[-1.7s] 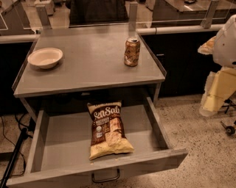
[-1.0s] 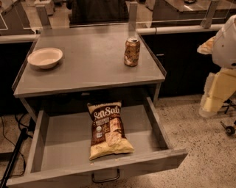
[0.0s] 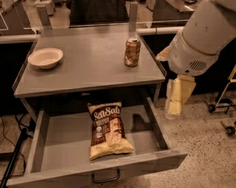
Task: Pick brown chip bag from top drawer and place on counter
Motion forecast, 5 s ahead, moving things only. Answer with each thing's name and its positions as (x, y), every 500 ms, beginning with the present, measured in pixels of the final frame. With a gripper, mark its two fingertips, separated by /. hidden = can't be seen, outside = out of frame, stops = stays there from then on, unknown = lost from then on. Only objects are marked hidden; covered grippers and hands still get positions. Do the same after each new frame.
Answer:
robot gripper: (171, 117)/(157, 58) (166, 119)/(153, 61) (156, 122)/(144, 66) (144, 126)/(132, 74) (136, 130)/(124, 82) (132, 133)/(121, 87) (126, 138)/(114, 93) (120, 142)/(108, 99) (119, 144)/(107, 102) (119, 148)/(108, 107) (117, 145)/(108, 113)

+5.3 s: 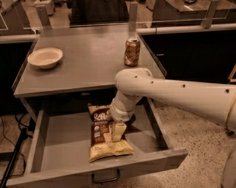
brown chip bag: (108, 132) (108, 132) (109, 132) (110, 131) (114, 130) (117, 127) (119, 125) (119, 125) (119, 127) (119, 120) (122, 96)
robot gripper: (116, 141)/(109, 118) (115, 139)/(109, 121) (114, 138)/(110, 124) (114, 136)/(111, 125) (117, 133)/(114, 124) (120, 130)/(117, 120) (124, 127)/(120, 116) (124, 129)/(121, 116) (124, 131)/(119, 117) (124, 124)/(120, 110) (128, 99)/(124, 87)

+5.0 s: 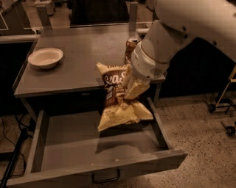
brown chip bag: (122, 96) (123, 82) (121, 78) (116, 63) (107, 57) (101, 56) (94, 57) (85, 58) (80, 58) (85, 59) (88, 60)
robot gripper: (128, 99)/(124, 87) (128, 84)/(125, 73) (127, 80)/(124, 69) (121, 64)/(118, 54) (112, 56)/(109, 46) (106, 55)/(103, 45) (98, 55)/(95, 46) (89, 57)/(86, 47) (84, 57)/(82, 47) (89, 58)/(87, 49) (92, 59)/(90, 50)

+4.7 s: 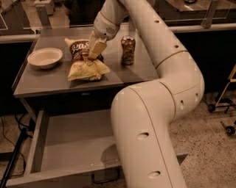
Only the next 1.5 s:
robot gripper: (91, 59)/(89, 50) (93, 60)/(91, 51) (95, 61)/(93, 52) (96, 62)/(94, 53)

